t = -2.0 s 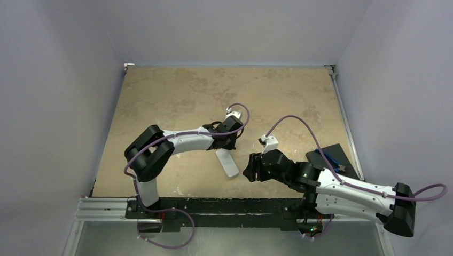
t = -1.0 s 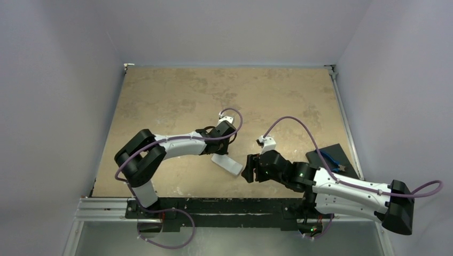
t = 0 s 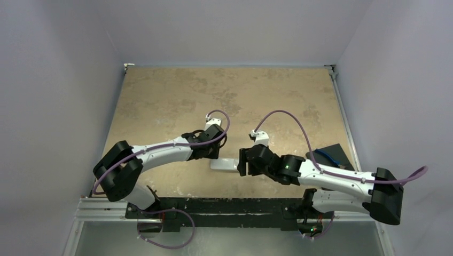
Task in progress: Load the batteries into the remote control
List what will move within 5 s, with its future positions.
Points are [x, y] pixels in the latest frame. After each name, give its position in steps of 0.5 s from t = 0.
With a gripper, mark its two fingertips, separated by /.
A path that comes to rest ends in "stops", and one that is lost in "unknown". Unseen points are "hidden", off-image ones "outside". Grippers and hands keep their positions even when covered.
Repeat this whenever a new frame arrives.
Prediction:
robot's left gripper: [210, 152]/[216, 153] [203, 155]/[215, 156] [206, 161]/[217, 162] [210, 161]/[219, 162] [211, 162]/[219, 163] [212, 162]/[220, 163] [213, 162]/[220, 163] [213, 163]/[220, 163] [210, 161]/[218, 162] [199, 149]/[215, 151] [189, 148]/[206, 149]
robot's right gripper: [238, 167]/[252, 164] [239, 162]/[250, 160] [237, 161]/[246, 160] [238, 162]/[244, 161] [237, 162]/[242, 162] [237, 163]/[241, 162] [237, 163]/[241, 163] [237, 163]/[241, 163] [237, 164]/[245, 163] [239, 153]/[253, 152] [237, 156]/[255, 148]

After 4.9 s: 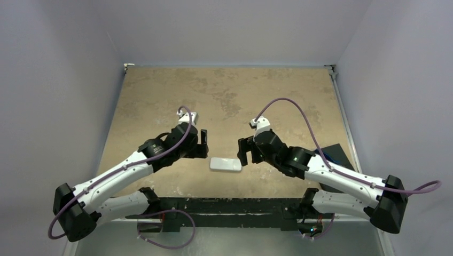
robot's left gripper: [190, 148]/[207, 149] [185, 151]/[202, 152] [179, 154]/[196, 155] [177, 156]/[194, 156] [177, 157]/[193, 157] [180, 157]/[196, 157] [195, 157]/[208, 159] [208, 157]/[217, 161] [215, 155]/[218, 161] stops
robot's right gripper: [238, 155]/[256, 148] [231, 163]/[244, 147] [224, 167]/[232, 149] [227, 171]/[233, 154] [228, 169]/[232, 159] [225, 168]/[231, 157] [224, 166]/[230, 157] [223, 171]/[226, 163] [223, 175]/[222, 168] [222, 174]/[220, 168] [224, 174]/[224, 167]

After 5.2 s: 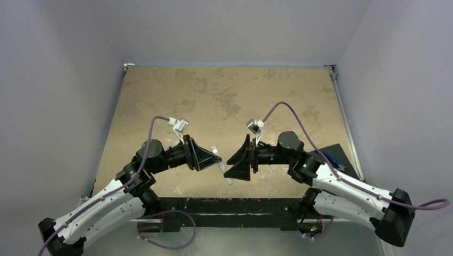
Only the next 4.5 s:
robot's left gripper: [217, 155]/[221, 158] [217, 156]/[223, 157] [213, 154]/[222, 154] [216, 154]/[226, 155] [221, 156]/[231, 157] [227, 152]/[233, 153] [223, 151]/[234, 152] [212, 140]/[229, 142] [190, 134]/[210, 136] [172, 136]/[194, 139]
robot's right gripper: [226, 174]/[227, 163] [230, 167]/[238, 156] [245, 158]/[259, 149] [255, 154]/[269, 144] [254, 156]/[268, 146] [254, 156]/[267, 146] [254, 157]/[267, 148] [256, 153]/[271, 145] [261, 149]/[279, 143] [266, 147]/[283, 142]

